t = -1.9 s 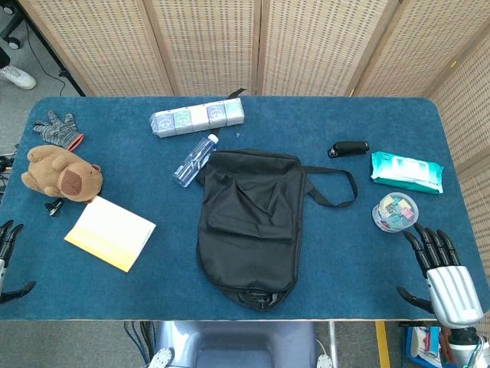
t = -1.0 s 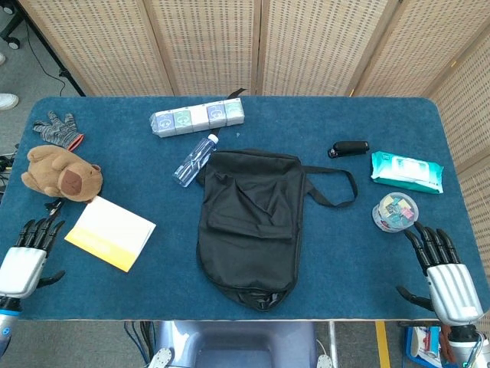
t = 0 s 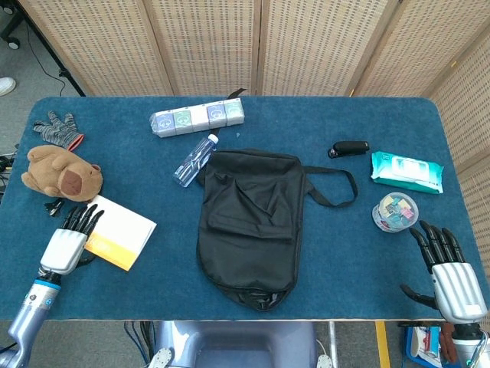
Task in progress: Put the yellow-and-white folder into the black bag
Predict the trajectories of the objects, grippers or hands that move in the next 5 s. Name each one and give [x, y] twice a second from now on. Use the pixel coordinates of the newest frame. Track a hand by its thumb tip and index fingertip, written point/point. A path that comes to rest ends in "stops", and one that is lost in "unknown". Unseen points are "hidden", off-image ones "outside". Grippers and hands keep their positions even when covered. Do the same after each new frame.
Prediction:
yellow-and-white folder: [112, 232] [115, 229] [119, 224] [120, 220] [122, 213] [124, 200] [129, 186] [134, 182] [137, 186] stops
left robot hand: [97, 254]/[104, 211] [101, 249]/[110, 209] [103, 241]/[111, 222] [107, 238]/[112, 226] [107, 231]/[110, 223] [105, 214]/[106, 208] [107, 200]/[108, 194] [110, 197]/[113, 190] [113, 200]/[115, 193] stops
right robot hand: [400, 285]/[410, 228] [400, 287]/[408, 229] [400, 287]/[408, 229] [399, 288]/[406, 230] [392, 288]/[395, 231] [354, 295]/[337, 238] [316, 299]/[291, 243] [284, 300]/[257, 247] [271, 294]/[240, 246] [265, 287]/[234, 245] [262, 263]/[251, 248]

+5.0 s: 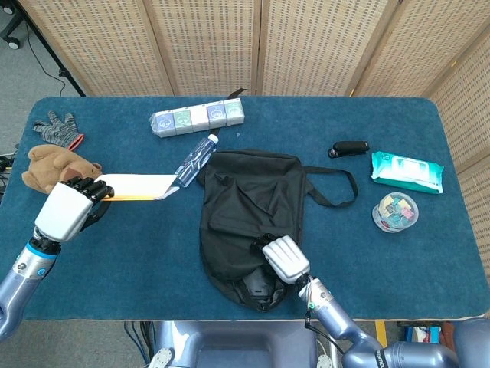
yellow-and-white folder: [135, 187] [137, 193] [145, 216] [174, 253] [213, 284] [243, 286] [257, 270] [255, 248] [254, 239] stops
left robot hand: [111, 201]/[113, 195] [110, 208]/[113, 202] [115, 231]/[119, 222] [141, 260]/[147, 255] [185, 283]/[193, 285] [224, 285]/[232, 288] [246, 272]/[253, 275] [244, 251]/[250, 252] [245, 241]/[253, 239] [242, 245]/[260, 241] [185, 252]/[205, 247]
right robot hand: [262, 263]/[251, 248] [269, 249]/[260, 238] [277, 225]/[269, 212] [280, 207]/[271, 193] [280, 204]/[269, 191] [283, 205]/[272, 193] [289, 207]/[279, 193] [294, 209]/[283, 194] [296, 209]/[286, 194] [299, 208]/[288, 192] [305, 212]/[290, 192]

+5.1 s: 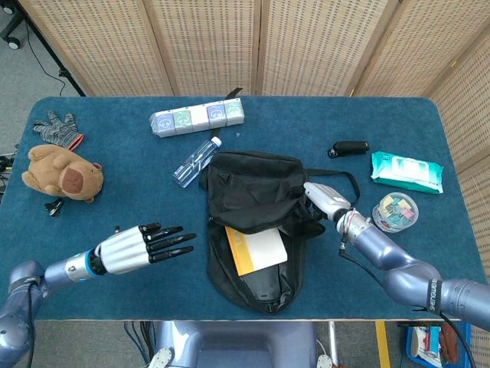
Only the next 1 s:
left robot hand: [173, 253]/[194, 248] [111, 235]/[118, 207] [77, 224]/[61, 179]
right robot hand: [306, 212]/[291, 192] [296, 245]/[272, 205] [312, 262]/[297, 203]

